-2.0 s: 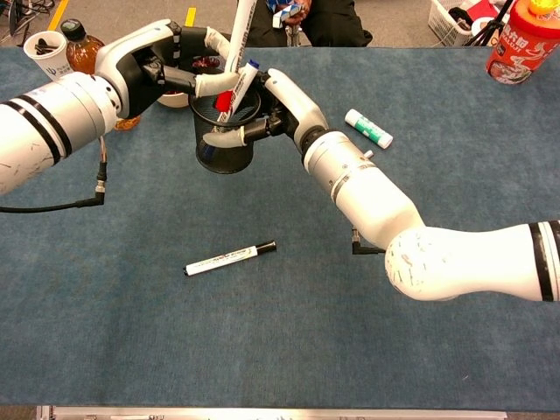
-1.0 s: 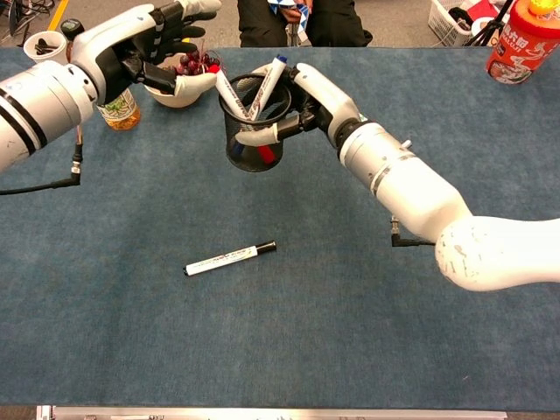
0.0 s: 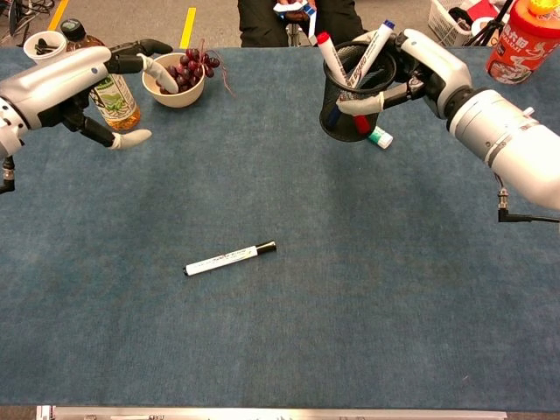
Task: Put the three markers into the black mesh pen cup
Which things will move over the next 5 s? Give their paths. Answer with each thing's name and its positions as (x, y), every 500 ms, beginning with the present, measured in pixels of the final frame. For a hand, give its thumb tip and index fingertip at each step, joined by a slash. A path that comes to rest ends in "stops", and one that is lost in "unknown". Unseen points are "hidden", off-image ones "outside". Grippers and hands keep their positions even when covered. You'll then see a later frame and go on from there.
black mesh pen cup: (356, 91) (361, 79) (366, 74) (370, 76) (375, 74) (381, 74) (381, 76) (382, 73) (385, 75) stops
white marker with red cap: (343, 83) (349, 70) (354, 65) (358, 66) (363, 64) (368, 63) (369, 65) (371, 63) (373, 65) stops
white marker with blue cap: (360, 73) (367, 60) (373, 55) (377, 58) (382, 55) (387, 55) (387, 57) (388, 54) (391, 57) (394, 57) (396, 58)
white marker with black cap: (230, 258) (230, 258) (230, 258) (230, 258) (230, 258) (230, 258) (222, 246) (221, 233) stops
left robot hand: (150, 134)/(175, 90) (157, 200)/(188, 164) (194, 263)/(230, 232) (204, 276)/(251, 222) (213, 283)/(260, 225) (210, 273)/(255, 218) (193, 250)/(234, 196) (192, 226)/(227, 171) (213, 245)/(241, 212) (227, 248)/(250, 223) (229, 240)/(248, 219)
right robot hand: (339, 106)/(352, 42) (345, 93)/(361, 28) (348, 88)/(367, 23) (353, 90)/(371, 25) (358, 88)/(377, 23) (363, 87)/(383, 22) (364, 89)/(384, 23) (365, 86)/(386, 21) (368, 88)/(388, 23) stops

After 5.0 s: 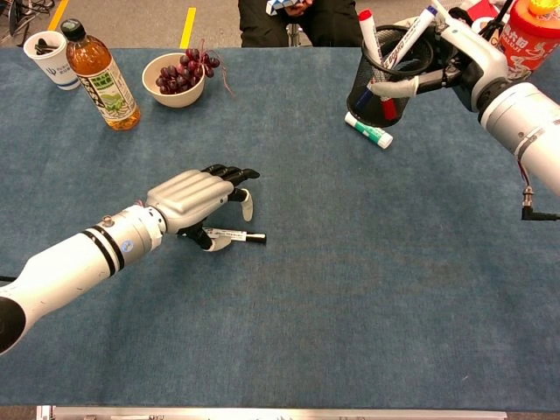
black mesh pen cup: (388, 75) (391, 78) (394, 78) (395, 79) (388, 82) (365, 103) (330, 124) (297, 129) (270, 140) (245, 145) (240, 144)
white marker with red cap: (377, 65) (381, 67) (382, 67) (384, 67) (376, 72) (353, 94) (319, 116) (285, 121) (256, 132) (232, 139) (227, 137)
white marker with blue cap: (396, 58) (398, 60) (401, 60) (403, 60) (394, 65) (371, 85) (335, 108) (301, 113) (271, 123) (247, 130) (242, 129)
white marker with black cap: (221, 234) (221, 234) (221, 235) (224, 230) (218, 201) (189, 143) (171, 83) (178, 50) (208, 38) (238, 54) (241, 59)
left robot hand: (229, 240)/(248, 219) (232, 246)/(248, 228) (235, 246)/(246, 231) (237, 242)/(246, 232) (236, 212)/(244, 200) (200, 145)/(203, 127) (179, 78)/(179, 55) (184, 33)/(185, 12) (214, 19)/(213, 3) (246, 40)/(245, 19) (248, 49)/(246, 30)
right robot hand: (371, 88)/(392, 24) (374, 90)/(395, 27) (375, 90)/(397, 27) (377, 90)/(399, 29) (370, 94)/(391, 32) (349, 116)/(365, 52) (315, 138)/(327, 76) (283, 144)/(292, 82) (255, 155)/(262, 94) (228, 161)/(239, 100) (223, 159)/(234, 98)

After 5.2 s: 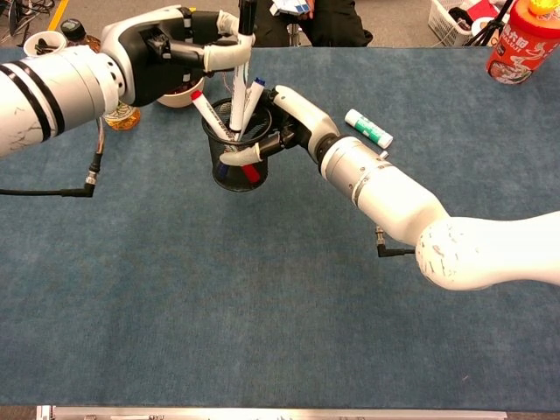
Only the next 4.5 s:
black mesh pen cup: (238, 144) (239, 141) (247, 141) (264, 152) (268, 170) (262, 181) (263, 188) stops
white marker with red cap: (226, 136) (227, 133) (238, 129) (255, 141) (258, 161) (251, 175) (252, 184) stops
white marker with blue cap: (241, 128) (240, 125) (241, 122) (259, 131) (262, 151) (255, 164) (255, 172) stops
white marker with black cap: (242, 61) (243, 76) (262, 118) (275, 130) (271, 153) (260, 168) (259, 177) stops
left robot hand: (248, 52)/(246, 34) (243, 52)/(240, 29) (229, 43)/(219, 0) (198, 51)/(193, 0) (195, 61)/(194, 0) (192, 67)/(195, 2) (189, 71)/(195, 5) (179, 71)/(182, 2) (135, 78)/(134, 0) (49, 102)/(45, 21)
right robot hand: (221, 158)/(233, 98) (222, 156)/(234, 95) (230, 155)/(241, 94) (250, 168)/(258, 106) (255, 188)/(259, 127) (250, 202)/(248, 141) (256, 209)/(248, 134) (284, 204)/(271, 117) (369, 153)/(351, 87) (485, 115)/(467, 69)

